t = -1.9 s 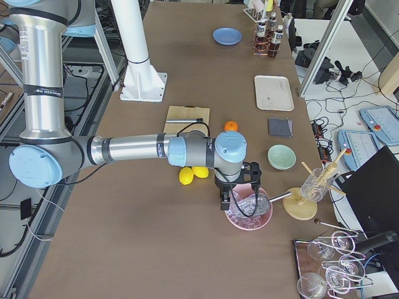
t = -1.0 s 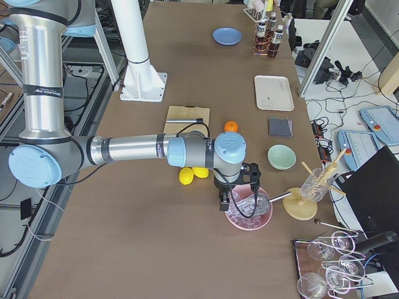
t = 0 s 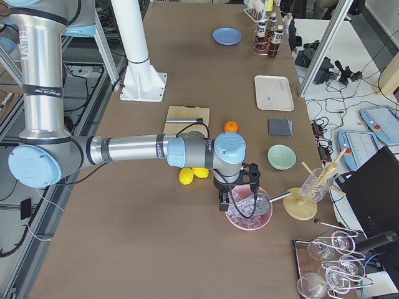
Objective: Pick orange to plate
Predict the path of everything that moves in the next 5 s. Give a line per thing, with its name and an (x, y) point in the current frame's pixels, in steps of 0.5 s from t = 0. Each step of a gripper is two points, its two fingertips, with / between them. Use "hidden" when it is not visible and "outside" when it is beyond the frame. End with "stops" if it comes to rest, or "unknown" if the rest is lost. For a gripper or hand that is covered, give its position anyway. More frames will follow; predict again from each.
robot's left gripper: outside/(225, 1) outside/(225, 1) outside/(225, 1) outside/(225, 1) outside/(225, 0) outside/(226, 0) outside/(226, 0) outside/(226, 3) (229, 10)/(227, 14) (227, 19)/(225, 22) (227, 27)/(224, 31)
robot's right gripper: (223, 184)/(223, 206) (223, 184)/(223, 206) (223, 183)/(223, 205) (223, 182)/(224, 204) (223, 181)/(223, 204) (223, 181)/(223, 203) (223, 181)/(223, 204) (224, 177)/(225, 199) (232, 163)/(233, 183) (238, 148)/(238, 166) (240, 142)/(240, 160)

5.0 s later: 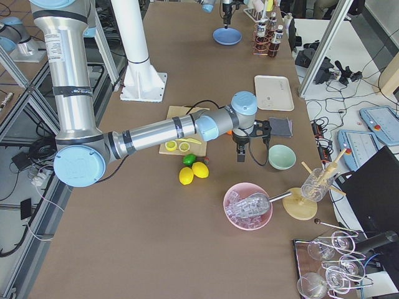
blue plate: (227, 36) (227, 36) (226, 36) (224, 36) (222, 37) (223, 37) (225, 37) (227, 37) (224, 53) (221, 71) (217, 77)
robot's left gripper: (227, 27)/(224, 31) (226, 30)/(223, 34) (226, 30)/(223, 34) (224, 31)/(222, 35) (223, 33)/(223, 34) (223, 31)/(223, 31) (225, 27)/(225, 27) (226, 31)/(226, 31) (225, 48)/(225, 48) (220, 65)/(220, 65) (212, 76)/(212, 76)
robot's right gripper: (240, 142)/(240, 160) (240, 141)/(240, 158) (241, 140)/(240, 157) (241, 139)/(240, 157) (241, 138)/(241, 156) (241, 137)/(241, 155) (243, 134)/(244, 152) (243, 125)/(244, 141) (242, 114)/(244, 128) (239, 108)/(240, 122) (237, 111)/(237, 123)

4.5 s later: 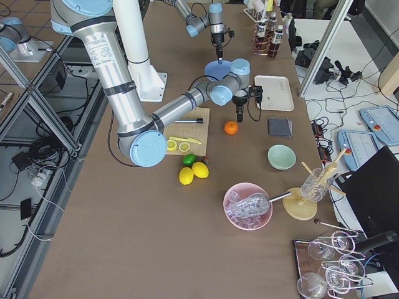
orange: (231, 128) (231, 128) (231, 128) (231, 128) (231, 128) (231, 127) (231, 124) (233, 117) (226, 103) (219, 89) (216, 88)
blue plate: (221, 71) (217, 77) (214, 83) (211, 88) stops
robot's left gripper: (220, 64)/(220, 64) (212, 76)/(212, 76) (208, 78)/(209, 79) (209, 75)/(210, 78) (210, 74)/(211, 77) (210, 74)/(211, 77) (210, 74)/(211, 77) (218, 68)/(218, 71) (228, 53)/(227, 57) (235, 37)/(235, 40) (235, 34)/(235, 37)
robot's right gripper: (240, 108)/(240, 122) (237, 111)/(237, 123) (236, 112)/(235, 125) (236, 119)/(236, 132) (235, 120)/(235, 132) (232, 119)/(231, 131) (232, 121)/(232, 131) (234, 112)/(234, 122) (231, 93)/(231, 103) (221, 85)/(220, 94) (210, 83)/(209, 91)

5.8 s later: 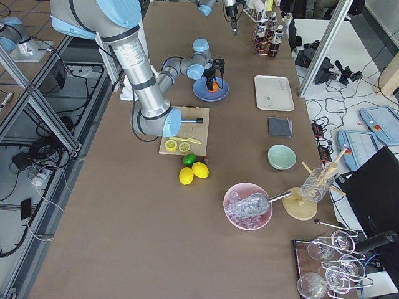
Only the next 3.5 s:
robot's left gripper: (235, 34)/(234, 37) (232, 23)/(230, 27) outside/(230, 3) outside outside outside stops
robot's right gripper: (212, 79)/(211, 90) (214, 80)/(213, 91) (224, 105)/(225, 117) (232, 135)/(234, 151) (233, 176)/(236, 197) (226, 191)/(228, 215) stops

